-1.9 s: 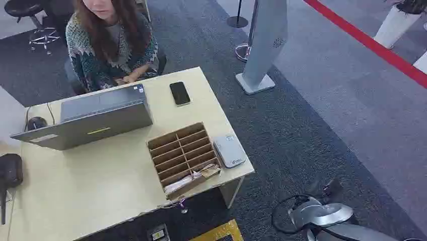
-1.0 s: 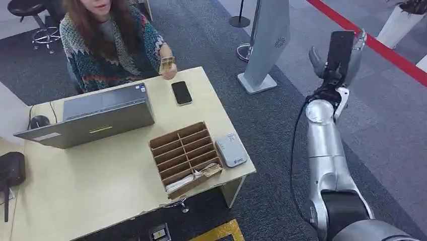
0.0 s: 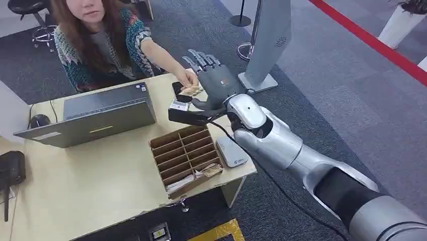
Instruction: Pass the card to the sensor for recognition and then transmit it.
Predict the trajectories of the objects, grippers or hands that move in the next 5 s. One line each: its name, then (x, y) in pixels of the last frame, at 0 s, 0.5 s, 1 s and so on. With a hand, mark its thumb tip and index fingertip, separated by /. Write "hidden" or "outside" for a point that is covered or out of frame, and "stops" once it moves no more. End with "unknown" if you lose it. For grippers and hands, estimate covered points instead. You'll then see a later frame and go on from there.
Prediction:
yellow patterned card: (191, 91) (186, 93) (189, 95) (205, 96) (232, 103) (238, 119) (237, 130) (233, 138) (230, 140) (227, 123) (219, 103)
robot hand: (193, 101)/(183, 57) (186, 98)/(183, 76) (189, 96)/(186, 86) (205, 98)/(201, 93) (232, 107)/(229, 101) (238, 122)/(235, 116) (238, 133)/(234, 128) (234, 141)/(231, 136) (231, 143)/(227, 139) (228, 125)/(224, 121) (220, 106)/(216, 102)
human hand on the right: (189, 87)/(197, 87) (186, 87)/(193, 90) (177, 90)/(183, 94) (151, 94)/(153, 99) (156, 97)/(161, 102) (155, 95)/(159, 100) stops

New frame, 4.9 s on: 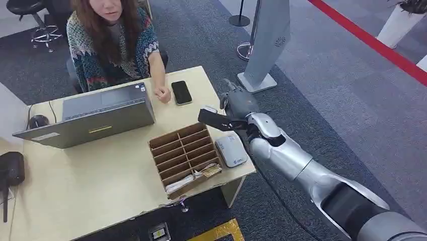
yellow patterned card: (224, 105) (199, 97) (173, 90) (162, 86) (160, 99) (159, 107) (159, 107) (160, 109) (162, 113) stops
robot hand: (225, 108)/(222, 103) (200, 100)/(196, 95) (174, 92)/(170, 87) (167, 94)/(159, 69) (163, 105)/(162, 62) (176, 136)/(179, 87) (191, 158)/(193, 111) (195, 168)/(193, 123) (195, 179)/(187, 136) (196, 188)/(185, 147) (198, 195)/(187, 155)
human hand on the right: (156, 93)/(160, 98) (157, 92)/(161, 97) (158, 91)/(162, 96) (159, 88)/(163, 92) (158, 98)/(162, 103) (158, 104)/(161, 110) (158, 103)/(161, 109) (160, 104)/(163, 108) (162, 105)/(167, 107) stops

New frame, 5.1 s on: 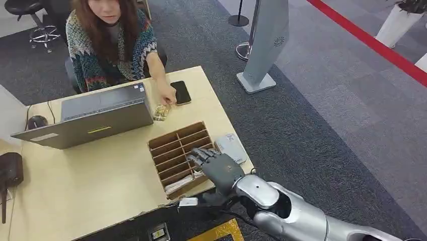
beige patterned card: hidden hidden hidden (210, 171) (210, 171) (210, 171) (210, 171) (211, 172) (210, 167) (197, 126) (171, 95)
robot hand: (198, 196)/(187, 156) (199, 186)/(187, 147) (197, 190)/(189, 154) (204, 186)/(196, 150) (210, 183)/(203, 147) (211, 185)/(204, 148) (211, 177)/(206, 163) (213, 174)/(207, 171) (212, 170)/(208, 166) (199, 128)/(193, 123) (173, 94)/(167, 89)
human hand on the right: (164, 105)/(169, 107) (155, 113)/(163, 116) (157, 108)/(161, 111) (153, 105)/(157, 109) (151, 105)/(155, 108) (151, 104)/(155, 108) (151, 104)/(155, 108) (151, 104)/(155, 108) (151, 105)/(155, 108) (155, 100)/(161, 105) (150, 83)/(161, 93)

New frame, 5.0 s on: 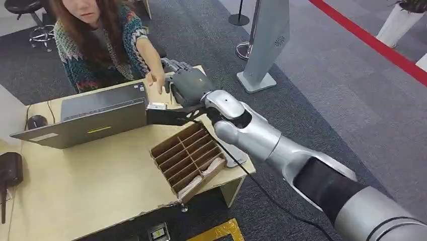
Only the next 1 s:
beige patterned card: (171, 95) (162, 77) (162, 97)
robot hand: (173, 94)/(167, 89) (164, 77)/(160, 71) (175, 72)/(176, 43)
human hand on the right: (150, 83)/(161, 93) (157, 80)/(161, 81) (158, 91)/(163, 93)

